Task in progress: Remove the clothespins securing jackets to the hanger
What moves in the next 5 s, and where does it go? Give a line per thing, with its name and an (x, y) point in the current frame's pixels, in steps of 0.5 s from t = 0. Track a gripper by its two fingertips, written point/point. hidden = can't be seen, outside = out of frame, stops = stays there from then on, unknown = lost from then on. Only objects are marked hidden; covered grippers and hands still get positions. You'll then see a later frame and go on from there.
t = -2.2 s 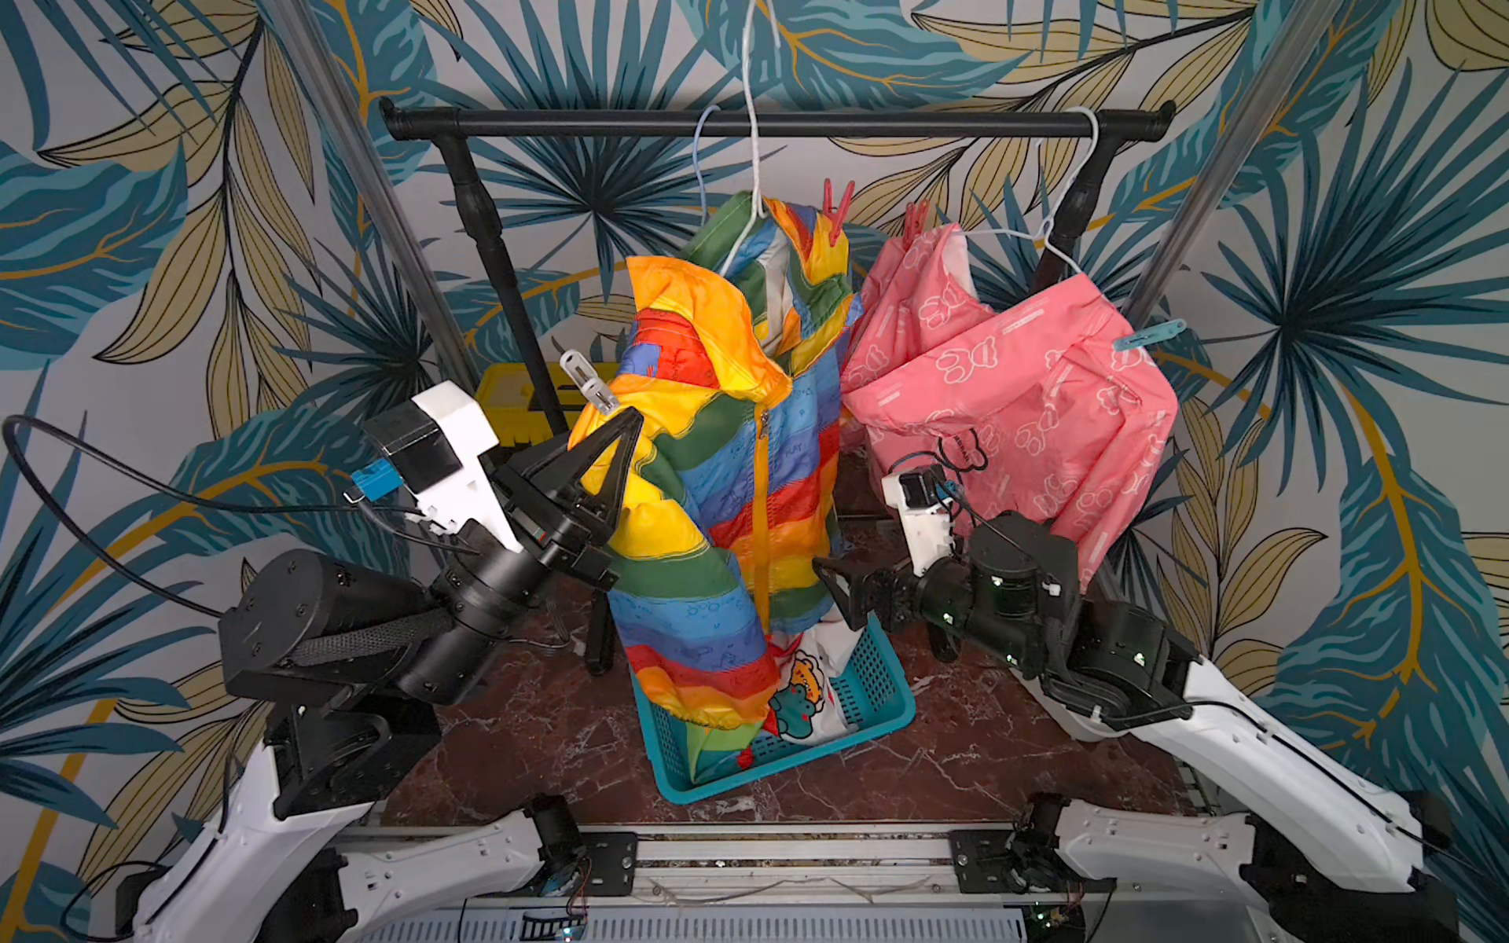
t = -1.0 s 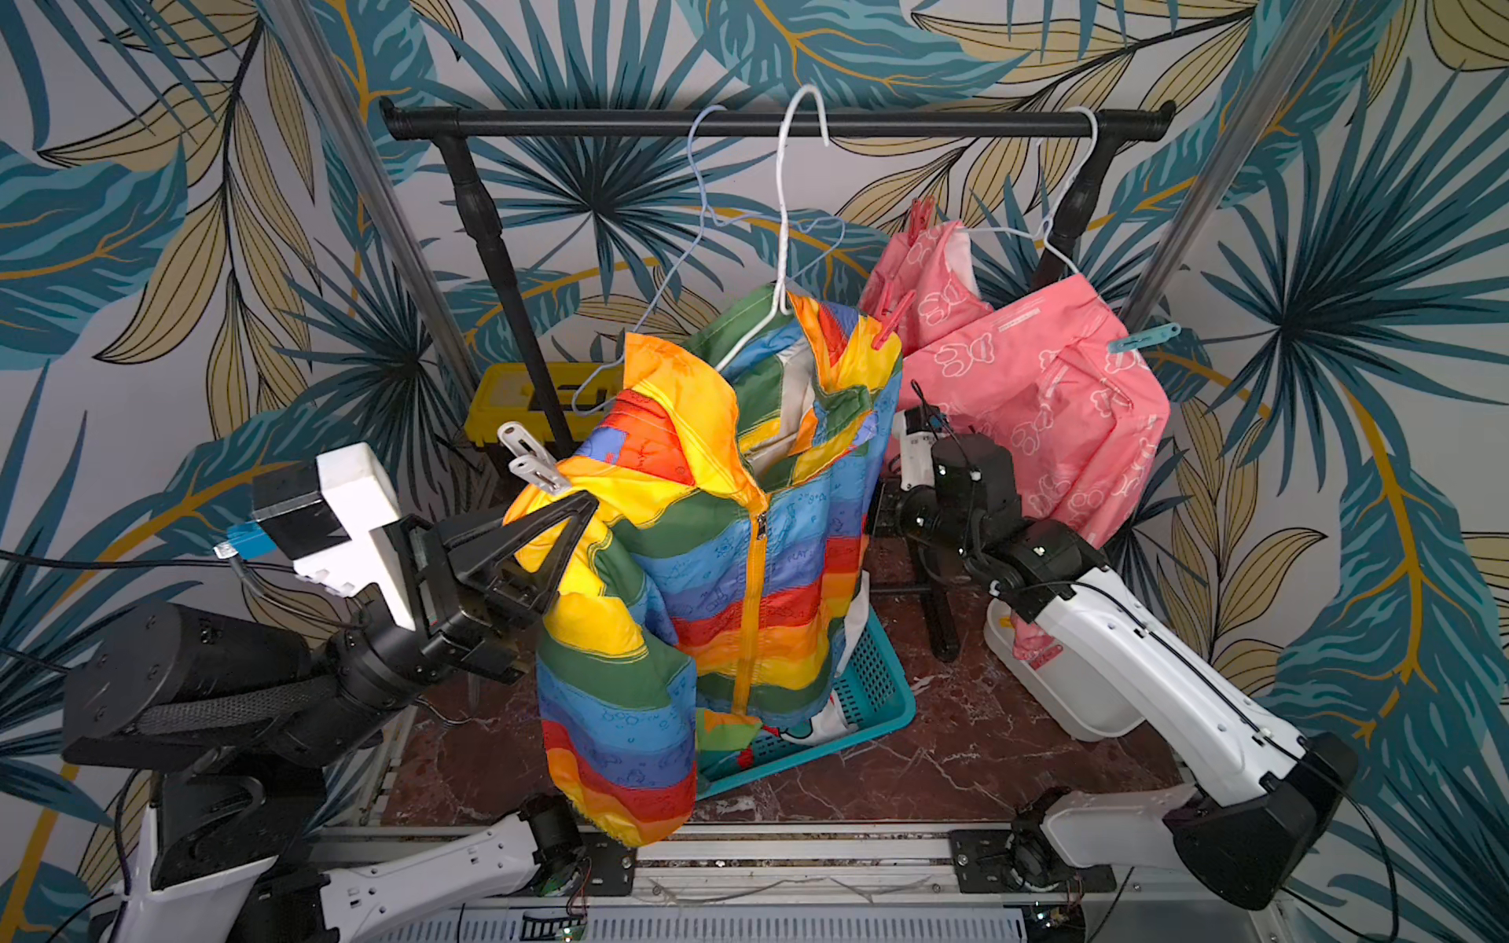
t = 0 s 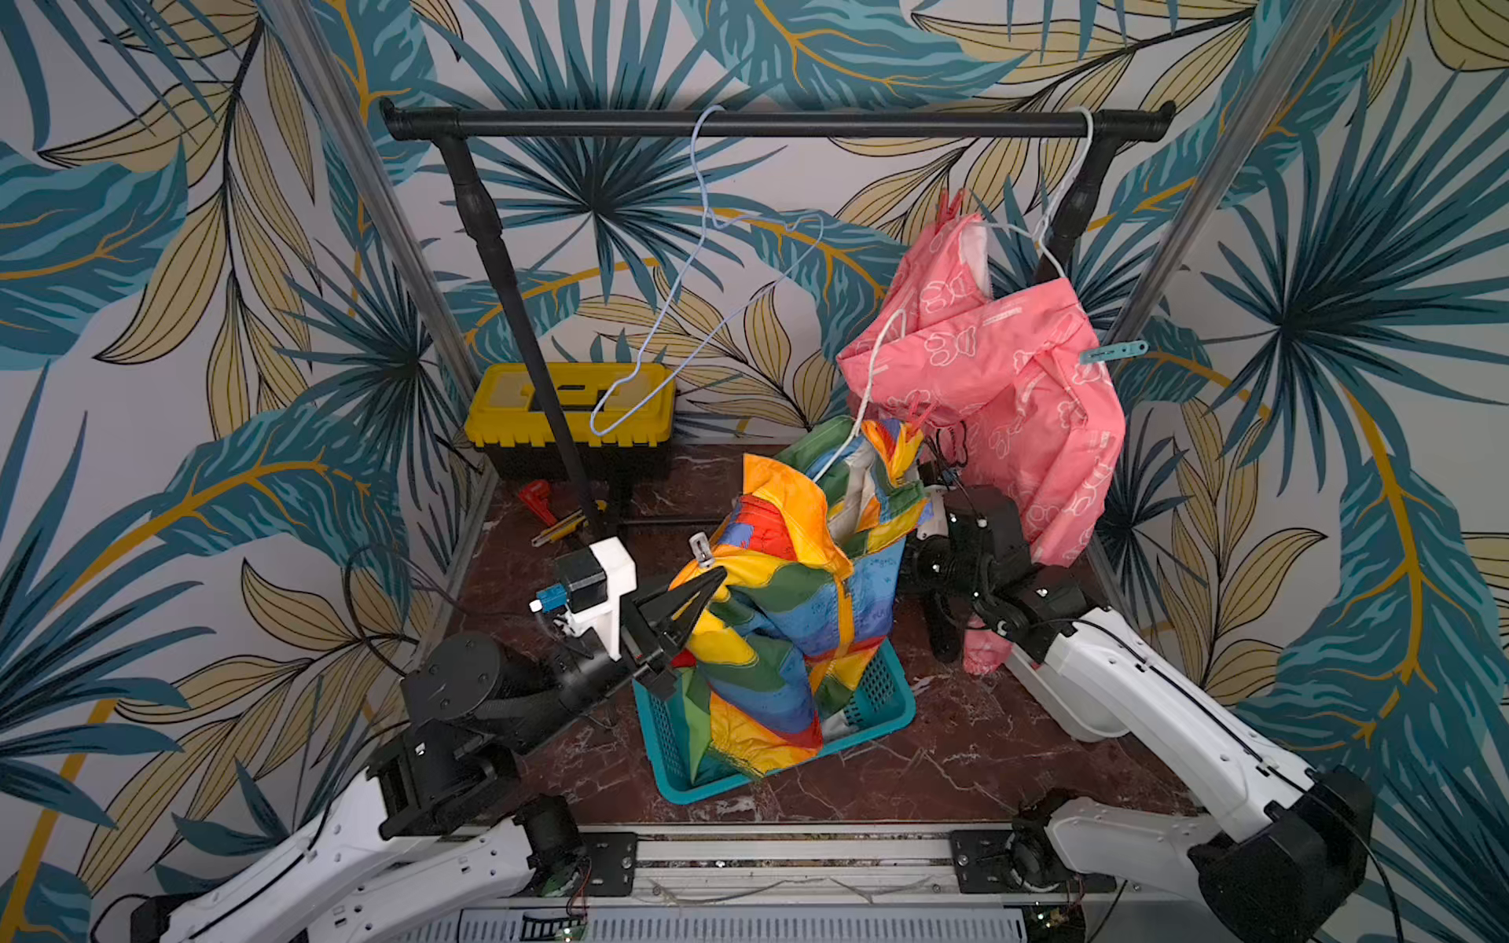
rainbow striped jacket: (788, 599) (755, 638) (761, 659) stops
white wire hanger: (825, 472) (772, 532) (789, 558) (795, 570) (797, 576) (789, 583) (779, 585) (773, 590) stops
red clothespin: (903, 446) (843, 489) (850, 522) (851, 529) (849, 530) (844, 524) (839, 518) stops
grey clothespin: (703, 552) (668, 607) (696, 624) (711, 639) (716, 646) (718, 663) (721, 674) (724, 686) (725, 688) (705, 677) (716, 674)
robot's left gripper: (723, 564)/(726, 567) (687, 623)/(690, 626) (718, 641)/(720, 643) (720, 644)/(722, 646) (722, 649)/(724, 651) (719, 662)/(725, 666) (718, 669)/(722, 672) (726, 682)/(731, 686) (720, 683)/(732, 693) (697, 655)/(738, 686) (732, 656)/(771, 705)
robot's right gripper: (845, 537)/(898, 538) (810, 581)/(856, 582) (854, 582)/(909, 584) (833, 645)/(862, 640) (794, 693)/(812, 688) (760, 669)/(787, 668) (801, 639)/(845, 634) (775, 579)/(830, 559) (763, 548)/(782, 540) (779, 534)/(782, 533) (777, 526)/(780, 525)

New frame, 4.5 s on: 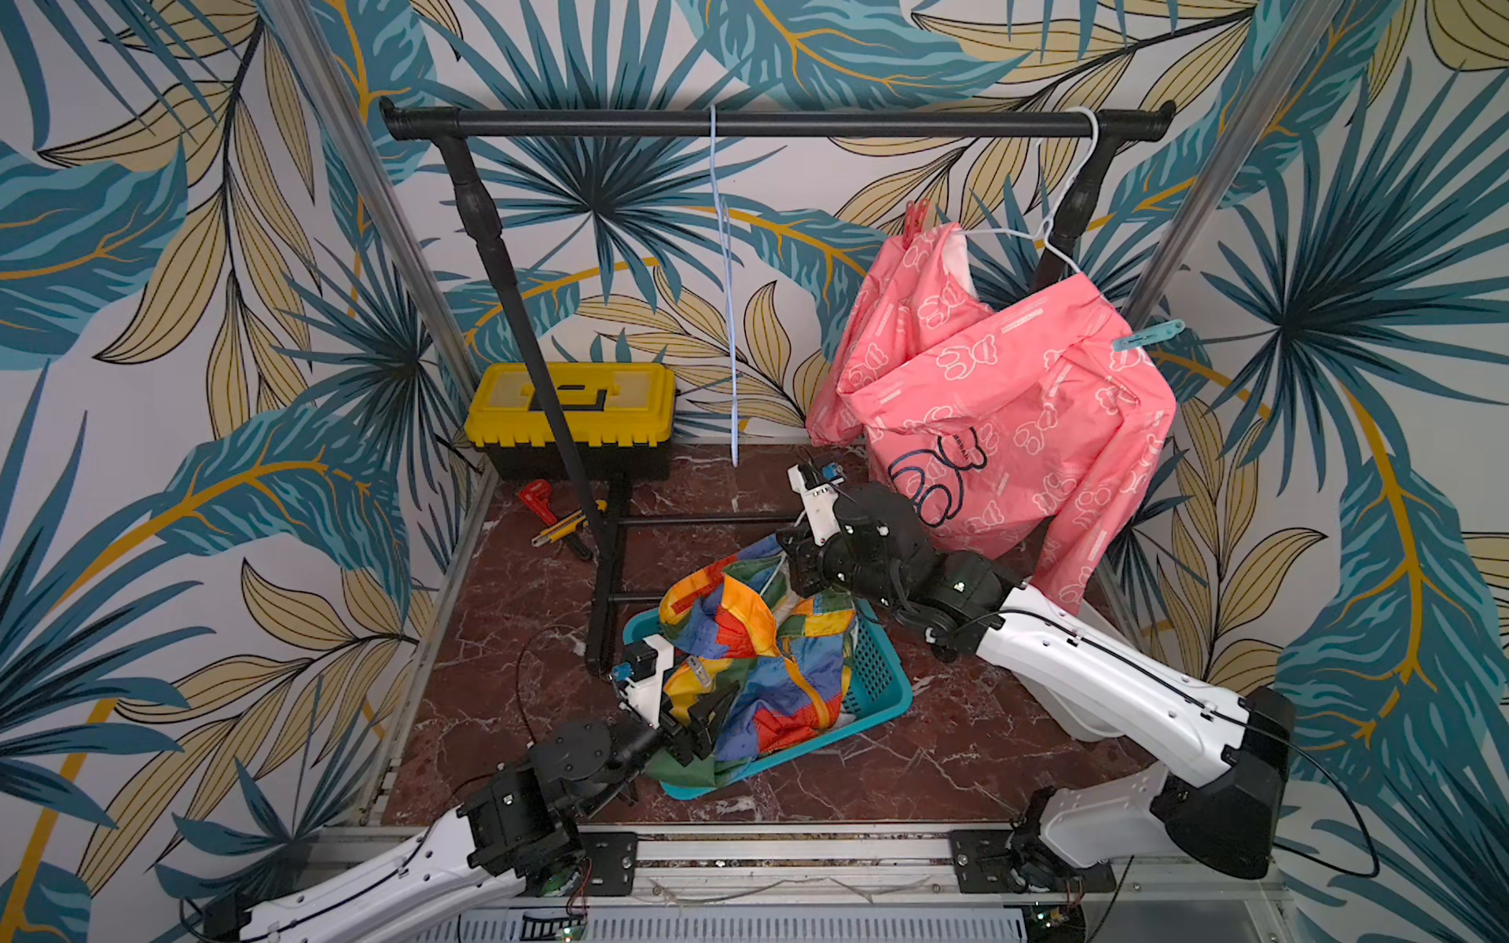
white wire hanger: (771, 596) (771, 598) (771, 599) (771, 601) (772, 603) (773, 607) (771, 610) (802, 621) (820, 642) stops
red clothespin: (832, 521) (828, 519) (823, 516) (816, 518) (814, 523) (814, 527) (816, 532) (838, 543) (864, 562) stops
grey clothespin: (705, 677) (715, 674) (726, 672) (730, 677) (734, 686) (729, 692) (708, 695) hidden hidden hidden hidden
robot's left gripper: (699, 656)/(738, 685) (721, 661)/(760, 705) (734, 632)/(776, 687) (743, 571)/(793, 612) (754, 568)/(794, 601) (759, 590)/(781, 608) (766, 610)/(768, 612) (788, 649)/(790, 652) (815, 676)/(817, 679) stops
robot's right gripper: (778, 536)/(781, 535) (778, 526)/(781, 525) (775, 528)/(778, 527) (784, 536)/(787, 535) (788, 546)/(791, 545) (792, 550)/(794, 549) (789, 557)/(825, 545) (875, 535)/(920, 549) (864, 551)/(894, 569) stops

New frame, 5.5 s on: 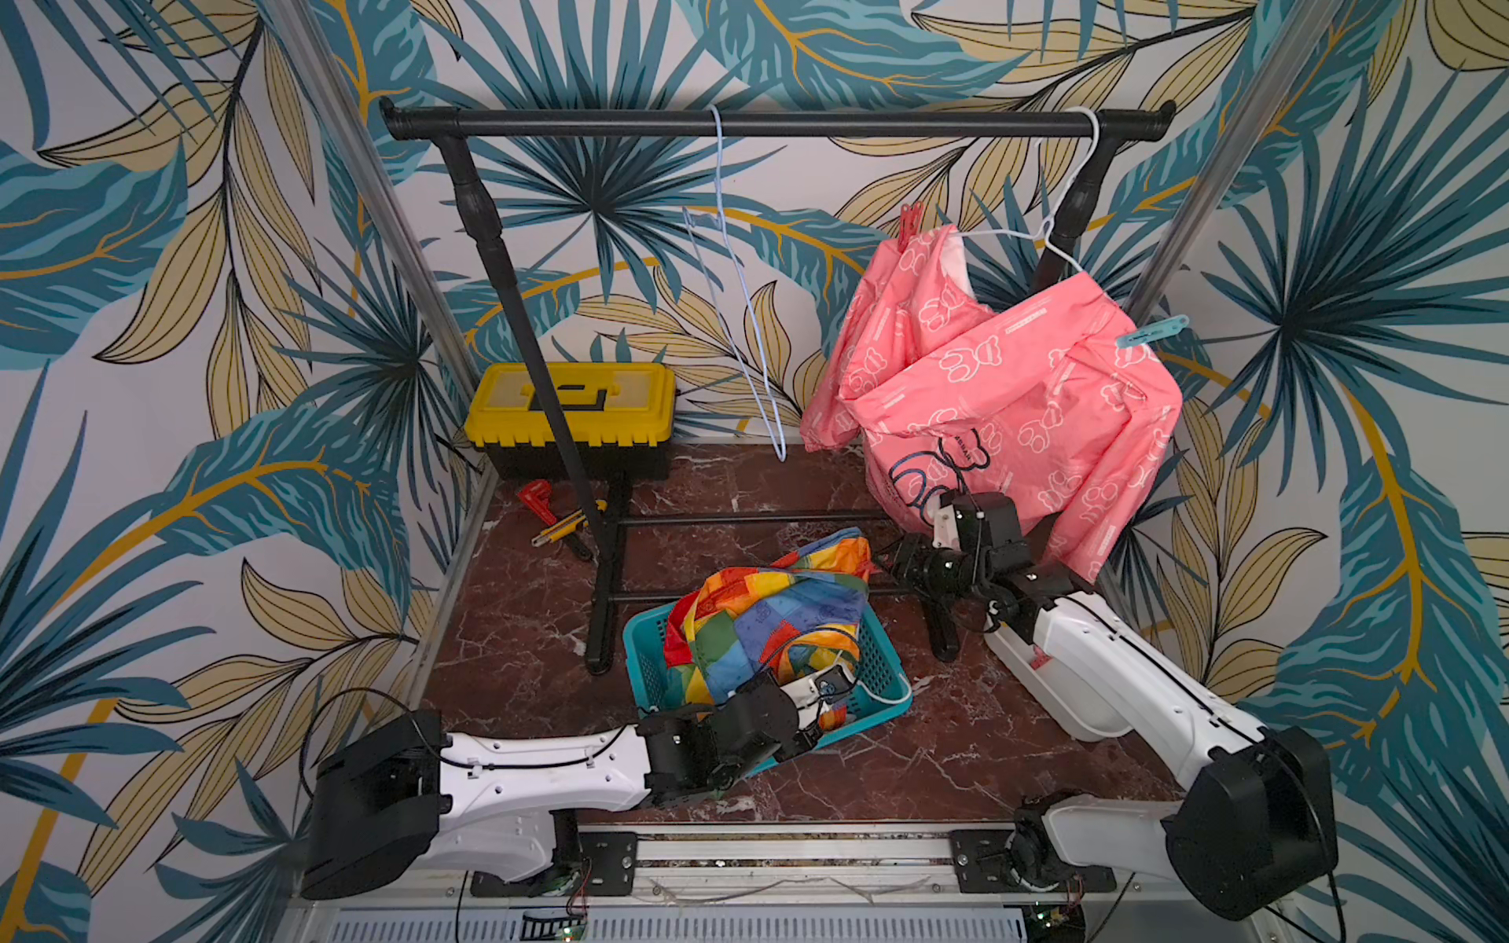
white wire hanger: (823, 646) (823, 646) (823, 646) (822, 647) (817, 645) (811, 638) (806, 633) (802, 624) (805, 620) (809, 617) (813, 611)
red clothespin: (875, 568) (876, 568) (877, 569) (908, 563) (982, 581) (1058, 636) (1069, 653) (1075, 681) hidden hidden hidden
robot's left gripper: (816, 682)/(818, 684) (817, 685)/(819, 688) (819, 686)/(820, 689) (819, 688)/(821, 690) (813, 685)/(815, 687) (804, 673)/(806, 676) (803, 671)/(805, 674) (799, 654)/(801, 657) (811, 645)/(813, 647) (818, 642)/(819, 645) (825, 627)/(827, 629)
robot's right gripper: (873, 557)/(891, 569) (874, 554)/(887, 563) (880, 559)/(885, 562) (901, 549)/(905, 551) (1035, 580)/(1038, 583) (1072, 633)/(1074, 637) (1082, 616)/(1105, 655) (1067, 594)/(1091, 621) (872, 592)/(913, 604) (829, 572)/(858, 582) (835, 585)/(844, 588)

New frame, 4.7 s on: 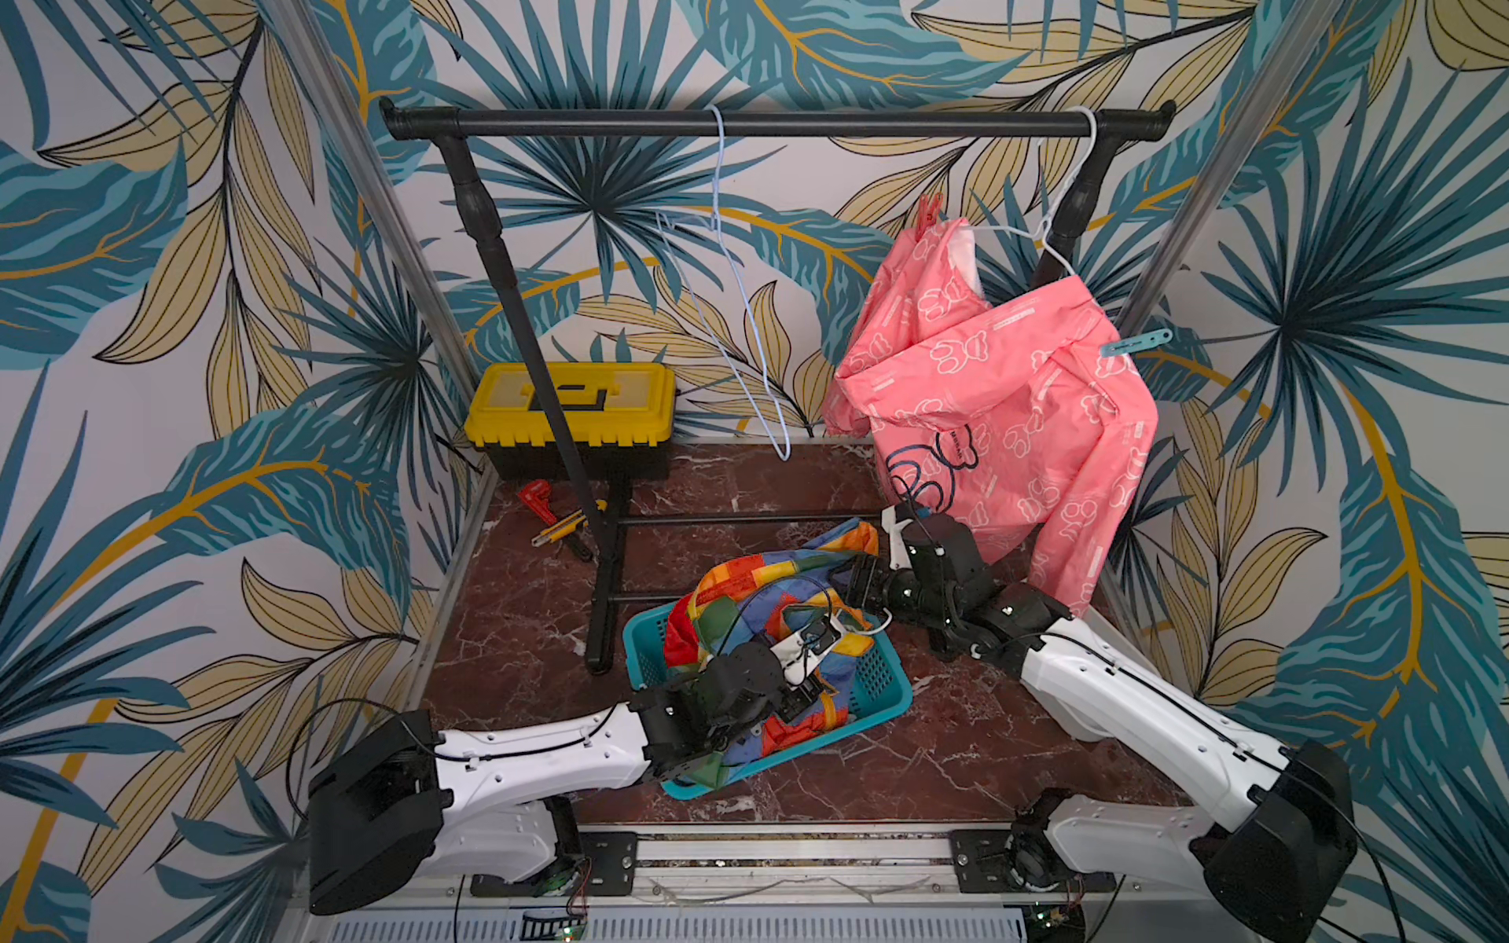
white wire hanger: (811, 615) (810, 607) (800, 595) (793, 587) (792, 587) (792, 587) (793, 588) (794, 591) (817, 610) stops
robot's left gripper: (820, 640)/(821, 643) (827, 630)/(829, 632) (784, 594)/(825, 633) (777, 677)/(806, 717) (759, 677)/(784, 703) (746, 671)/(768, 692) (751, 679)/(764, 691) (755, 683)/(764, 691) (760, 689)/(769, 698) (715, 628)/(725, 634) (740, 607)/(747, 607)
robot's right gripper: (828, 575)/(856, 585) (834, 583)/(835, 584) (821, 570)/(823, 571) (813, 556)/(814, 557) (813, 556)/(814, 557) (813, 553)/(815, 555) (813, 553)/(815, 554) (808, 543)/(837, 557) (863, 521)/(907, 537) (857, 549)/(896, 546) (794, 618)/(822, 593)

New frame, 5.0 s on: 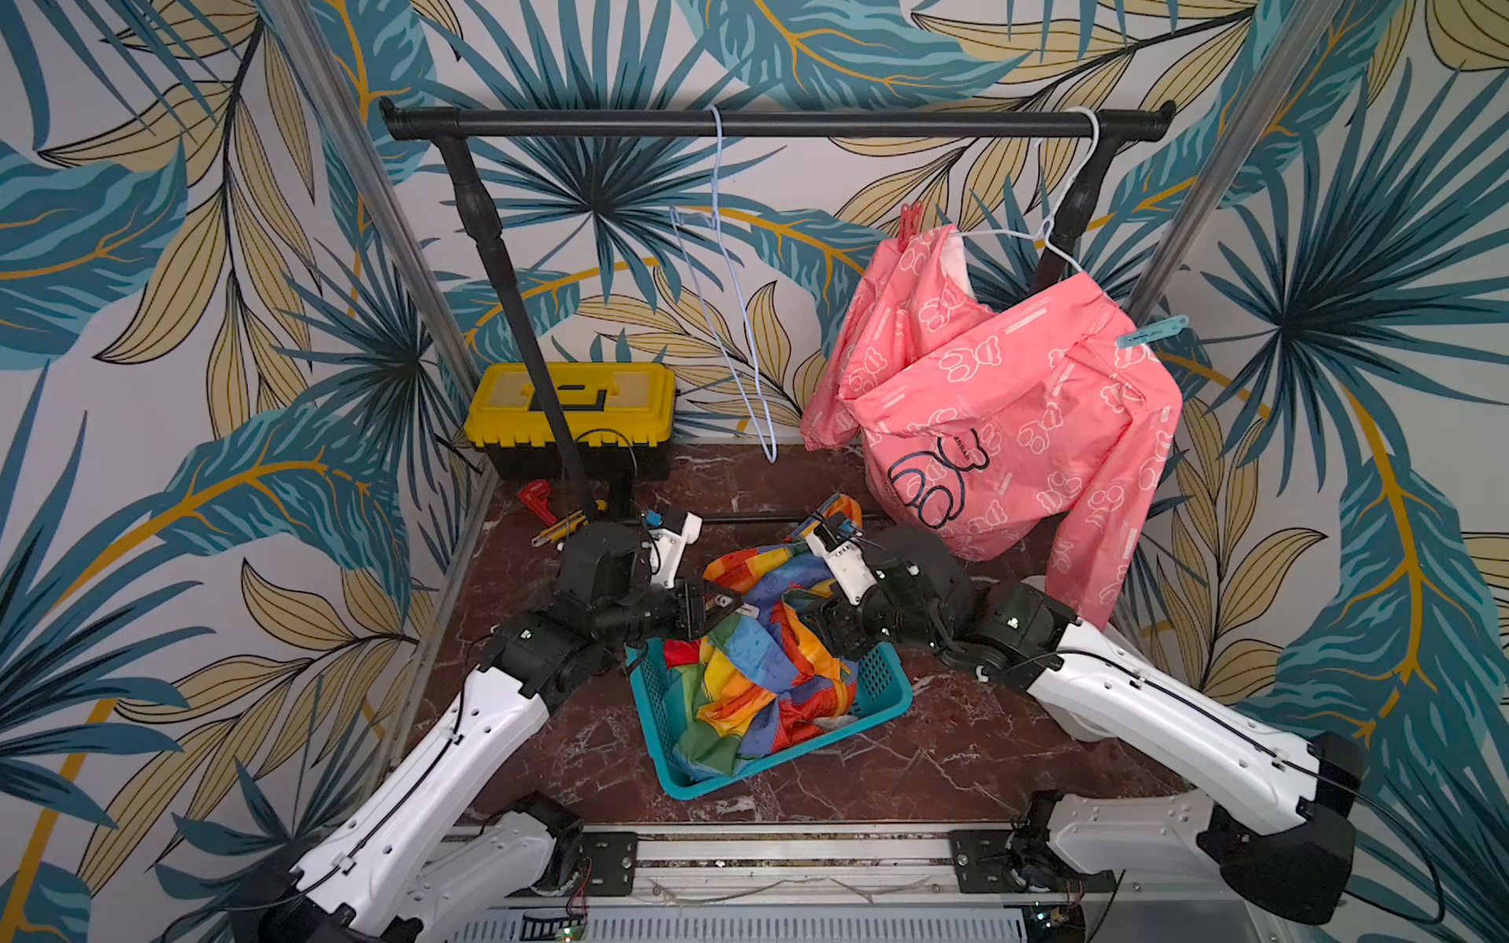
white wire hanger: (823, 615) (823, 615) (823, 615) (823, 615) (823, 615) (823, 615) (823, 615) (823, 615) (822, 615) (806, 600) (795, 594)
grey clothespin: (745, 611) (766, 606) (764, 606) (764, 608) hidden hidden (1054, 641) hidden hidden hidden hidden
robot's left gripper: (734, 598)/(741, 598) (760, 613)/(766, 611) (760, 613)/(766, 611) (747, 608)/(769, 603) (711, 614)/(746, 621) (720, 625)/(758, 637) (725, 628)/(764, 645) (774, 655)/(818, 700) (785, 640)/(807, 660) (783, 634)/(786, 638) (742, 621)/(746, 624)
robot's right gripper: (799, 615)/(830, 590) (762, 638)/(779, 614) (758, 628)/(764, 620) (767, 618)/(773, 611) (1007, 562)/(1017, 564) (1069, 649)/(1073, 657) (1062, 620)/(1077, 646) (962, 619)/(977, 627) (936, 618)/(956, 626) (891, 631)/(923, 635) (845, 646)/(874, 636)

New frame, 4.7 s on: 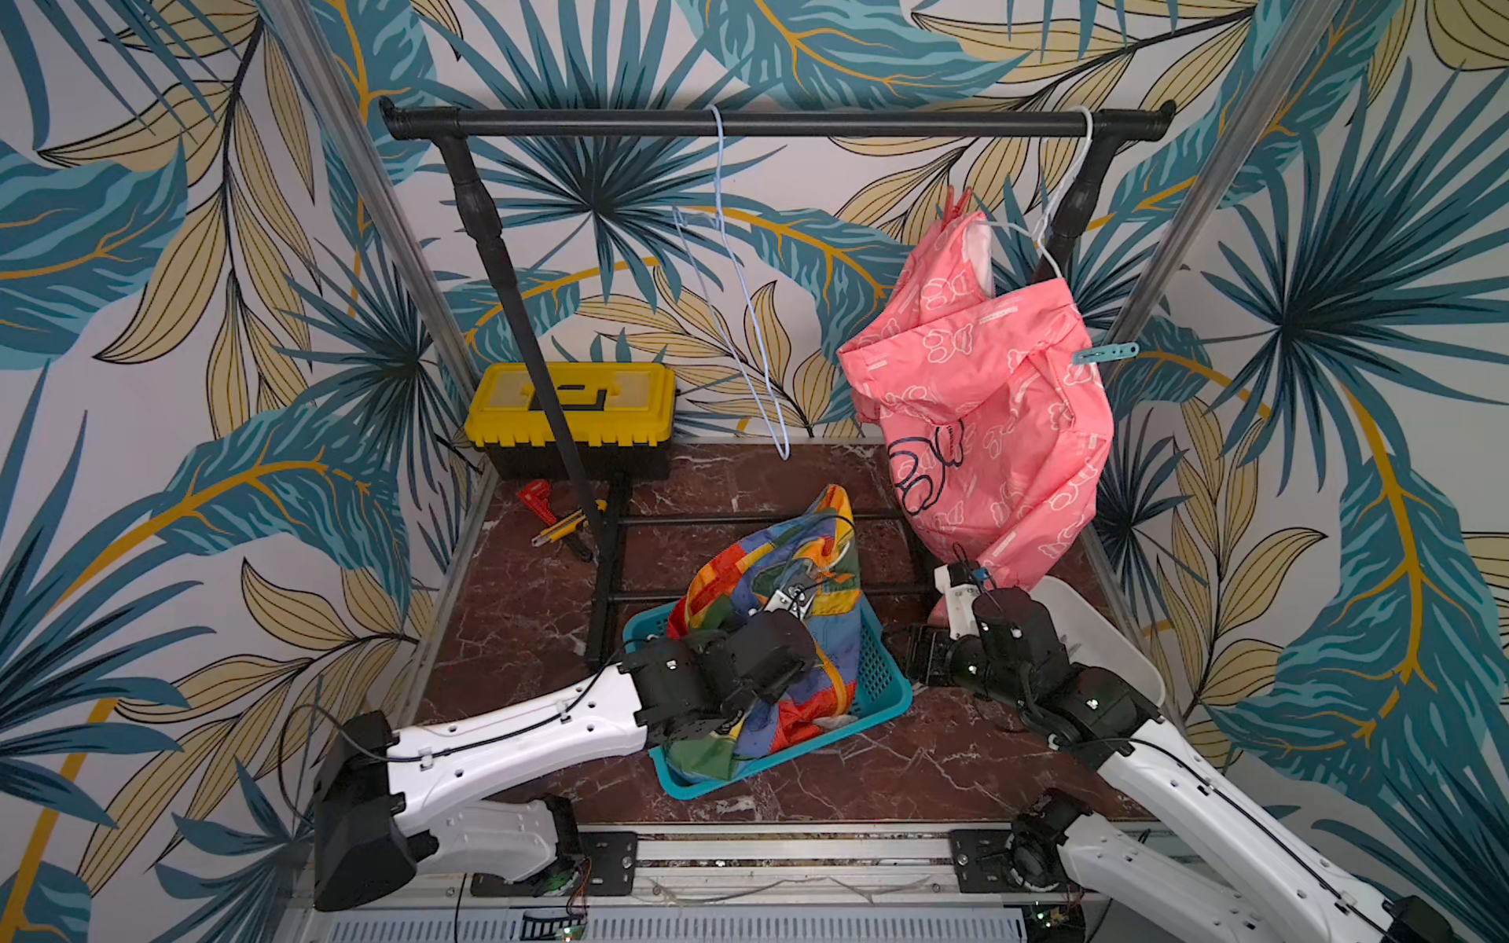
white wire hanger: (799, 594) (792, 594) (785, 594) (785, 594) (789, 594) (792, 594) (804, 588) (825, 574) (826, 569) (830, 579) (828, 588)
robot's left gripper: (771, 627)/(775, 630) (748, 627)/(752, 630) (776, 640)/(780, 643) (783, 646)/(787, 648) (776, 640)/(789, 649) (730, 650)/(768, 682) (741, 697)/(744, 700) (708, 666)/(709, 667) (675, 663)/(677, 663) (693, 670)/(701, 671) (704, 621)/(760, 661)
robot's right gripper: (883, 636)/(916, 638) (827, 621)/(851, 609) (777, 585)/(795, 573) (779, 575)/(795, 564) (790, 563)/(792, 562) (819, 532)/(821, 531) (831, 515)/(834, 515) (871, 496)/(874, 496) (886, 489)/(888, 490) (891, 495)/(892, 496) (874, 506)/(876, 506)

